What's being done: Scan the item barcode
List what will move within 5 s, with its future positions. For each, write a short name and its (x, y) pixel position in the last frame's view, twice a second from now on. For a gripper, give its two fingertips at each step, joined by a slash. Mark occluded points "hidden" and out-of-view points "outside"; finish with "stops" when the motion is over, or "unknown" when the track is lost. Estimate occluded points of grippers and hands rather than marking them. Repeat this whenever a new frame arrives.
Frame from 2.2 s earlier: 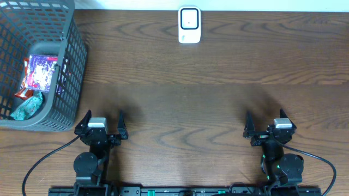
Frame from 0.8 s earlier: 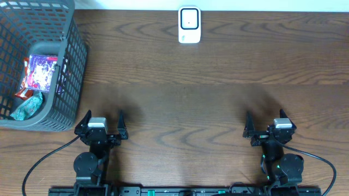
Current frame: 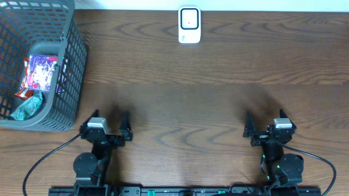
robot's left gripper: (102, 109)/(129, 112) (88, 94)/(114, 110) outside outside/(7, 41) (8, 65)/(40, 57) (31, 73)/(59, 67) (49, 72)/(50, 71) (11, 36)/(12, 35) (1, 51)/(32, 37) (35, 70)/(61, 60) (45, 77)/(66, 70)

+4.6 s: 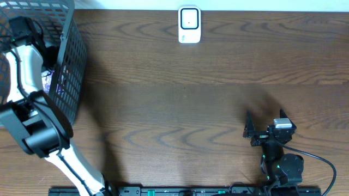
purple packet: (46, 74) (46, 74) (45, 71) (55, 32) (127, 13) (181, 52) (200, 66) stops
robot's left gripper: (40, 72)/(65, 63) (48, 77)/(63, 72) (48, 68)/(50, 67) outside outside (189, 47)/(193, 47) (188, 56)/(205, 57) (144, 6)/(166, 4) outside/(21, 21) outside/(9, 86) (12, 104)/(32, 102)

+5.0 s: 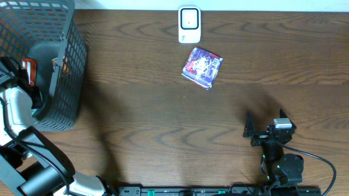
teal snack packet: (27, 107) (28, 107) (29, 107) hidden (133, 23) (174, 62) (173, 74) stops
robot's left gripper: (12, 104)/(32, 102) (23, 105)/(45, 105) (32, 102)/(34, 102) (7, 7)/(11, 6) (112, 9)/(116, 8) (174, 51)/(176, 51) (163, 57)/(186, 59) outside outside/(0, 46) outside/(16, 66) (13, 73)/(43, 71)

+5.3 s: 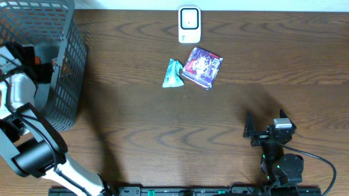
red snack bar: (31, 77) (31, 77) (34, 77) (37, 76) (31, 70) (18, 44) (57, 23) (144, 41) (160, 73) stops
robot's left gripper: (19, 75)/(48, 73) (23, 81)/(50, 79) (33, 83)/(47, 81) (37, 85)/(50, 82) (43, 86)/(44, 85) outside (78, 7)/(79, 6) (148, 51)/(149, 51) (155, 70)/(167, 69) outside outside

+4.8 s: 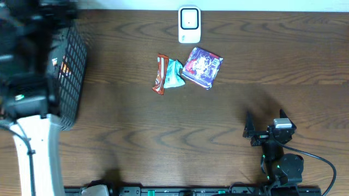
small orange packet: (62, 66) (62, 66) (62, 66) (62, 66) (62, 66) (63, 67) (64, 67) (41, 42) (35, 20) (122, 27) (143, 61)
robot's left gripper: outside outside (14, 56)/(31, 44) (38, 65)/(55, 58) (48, 67)/(65, 62) (57, 68)/(65, 66) (65, 70)/(66, 70) (38, 45)/(39, 44) (15, 18)/(16, 16) (130, 31)/(131, 30) (141, 60)/(142, 60)

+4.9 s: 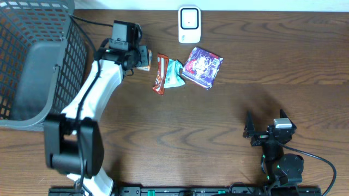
purple packet: (202, 68) (202, 68) (202, 68) (202, 68) (202, 68) (202, 68) (202, 68) (202, 68) (202, 67) (240, 58) (248, 63)
small orange packet: (143, 60) (144, 66) (144, 73) stops
robot's left gripper: (140, 56)/(141, 56) (136, 67)/(152, 67) (108, 40)/(137, 39) (103, 73)/(132, 71) stops
robot's right gripper: (248, 112)/(279, 110) (248, 112)/(279, 110) (248, 112)/(279, 110) (249, 112)/(279, 110) (246, 123)/(265, 104) (243, 88)/(272, 79) (215, 69)/(236, 68) (205, 75)/(216, 78) (207, 76)/(207, 76) (248, 66)/(248, 66) (256, 77)/(257, 76)

